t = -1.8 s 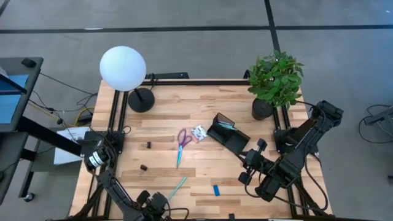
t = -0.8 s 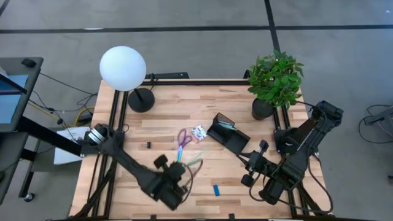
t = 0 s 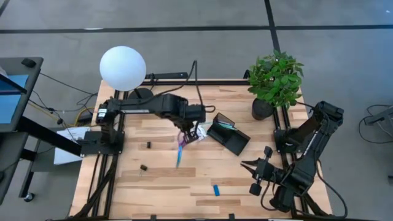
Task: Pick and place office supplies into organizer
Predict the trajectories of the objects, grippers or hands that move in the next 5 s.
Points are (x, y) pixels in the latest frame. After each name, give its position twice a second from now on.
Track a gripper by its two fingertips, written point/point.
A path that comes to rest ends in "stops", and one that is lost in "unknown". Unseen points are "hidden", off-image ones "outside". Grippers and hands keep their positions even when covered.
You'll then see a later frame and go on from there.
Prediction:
mint green pen: (184, 142) (179, 150) (176, 152) (177, 151) (177, 151) (177, 151) (177, 151) (176, 151) (182, 143) (202, 105) (211, 103)
robot's left gripper: (189, 126)/(189, 126) (201, 119)/(201, 119) (187, 126)/(187, 126) (160, 128)/(160, 128) (167, 140)/(167, 140) (172, 148)/(175, 152) (173, 149)/(176, 152) (175, 149)/(177, 151) (184, 144)/(184, 144) (199, 106)/(199, 107) (220, 103)/(220, 103)
robot's right gripper: (241, 164)/(242, 162) (241, 164)/(242, 162) (245, 164)/(245, 162) (246, 167)/(247, 165) (243, 162)/(244, 160) (243, 159)/(244, 158) (243, 159)/(244, 157) (243, 159)/(244, 157) (244, 158)/(245, 157) (246, 161)/(246, 159) (248, 167)/(249, 165)

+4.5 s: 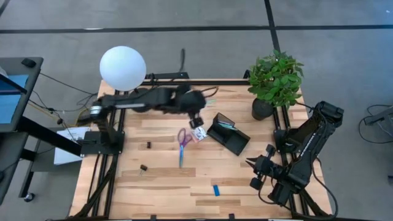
mint green pen: (202, 105) (211, 103) (220, 100) (228, 98) (220, 105) (227, 113) (232, 116) (235, 120) (231, 123) stops
robot's left gripper: (199, 106)/(199, 107) (220, 103)/(220, 103) (219, 82)/(219, 83) (227, 99)/(227, 99) (217, 110)/(217, 111) (232, 115)/(232, 115) (233, 115)/(234, 115) (234, 118)/(235, 119) (234, 116)/(235, 120) (232, 112)/(233, 116) (229, 111)/(230, 115)
robot's right gripper: (246, 161)/(246, 159) (248, 167)/(249, 165) (251, 174)/(252, 172) (251, 176)/(251, 174) (249, 174)/(249, 172) stops

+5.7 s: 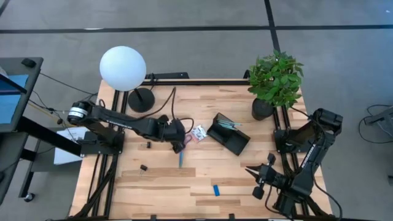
purple-handled scissors: (183, 145) (183, 145) (183, 145) (183, 145) (183, 145) (188, 141) (200, 129) (213, 117) (223, 109) (225, 114) (228, 120)
robot's left gripper: (178, 132)/(180, 134) (177, 128)/(179, 131) (177, 127)/(180, 131) (178, 128)/(181, 133) (180, 129)/(183, 133) (182, 129)/(183, 129) (192, 114)/(192, 114) (214, 95)/(214, 95) (223, 94)/(223, 94) (225, 101)/(226, 102) (229, 113)/(231, 117)
robot's right gripper: (246, 169)/(246, 168) (245, 165)/(246, 163) (242, 159)/(242, 157) (240, 156)/(241, 155) (240, 157)/(241, 156) (240, 158)/(241, 157) (241, 160)/(241, 158) (242, 162)/(243, 161) (242, 162)/(243, 161) (244, 165)/(244, 163) (244, 166)/(245, 164)

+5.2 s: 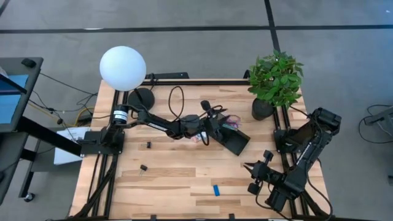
robot's left gripper: (228, 109)/(230, 115) (206, 96)/(211, 101) (193, 89)/(198, 95) (180, 108)/(183, 116) (189, 132)/(190, 139) (196, 134)/(195, 141) (196, 135)/(194, 142) (199, 136)/(196, 143) (196, 135)/(194, 142) (196, 136)/(196, 137) (203, 141)/(203, 141)
robot's right gripper: (244, 166)/(245, 164) (244, 166)/(245, 164) (244, 166)/(245, 164) (243, 165)/(244, 164) (241, 164)/(242, 162) (239, 161)/(240, 159) (237, 161)/(238, 160) (234, 153)/(235, 152) stops

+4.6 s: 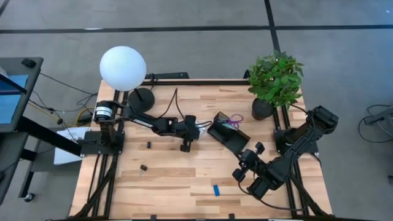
pink sticky note pack: (198, 132) (203, 141) (207, 141) (209, 163) (208, 164) (206, 169) (206, 170) (205, 169) (206, 165) (209, 159) (222, 153)
robot's left gripper: (198, 136)/(198, 136) (205, 141)/(205, 141) (204, 143)/(204, 143) (203, 161)/(203, 161) (202, 164)/(201, 164) (199, 168)/(199, 168) (199, 170)/(199, 170) (202, 165)/(202, 165) (203, 162)/(203, 162) (206, 149)/(206, 152) (206, 133)/(207, 141)
robot's right gripper: (234, 153)/(235, 152) (234, 152)/(235, 151) (241, 160)/(242, 158) (241, 158)/(242, 156) (217, 158)/(219, 154) (214, 174)/(215, 165) (210, 172)/(210, 164) (208, 169)/(208, 169) (209, 163)/(209, 163) (212, 162)/(212, 161) (227, 153)/(227, 153)

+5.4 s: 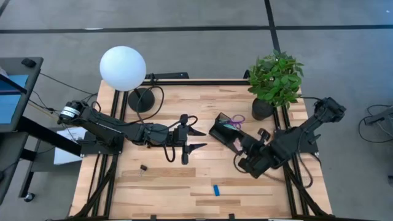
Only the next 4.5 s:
robot's left gripper: (207, 135)/(207, 143) (207, 135)/(207, 143) (206, 135)/(207, 144) (206, 135)/(207, 144) (206, 135)/(207, 144) (194, 135)/(195, 142) (167, 144)/(170, 150) (144, 136)/(145, 143) (147, 144)/(146, 151) (150, 139)/(149, 149)
robot's right gripper: (243, 147)/(243, 146) (241, 142)/(241, 142) (238, 138)/(238, 137) (240, 139)/(241, 137) (237, 144)/(237, 142) (232, 164)/(232, 164) (228, 162)/(228, 162) (225, 161)/(225, 161) stops

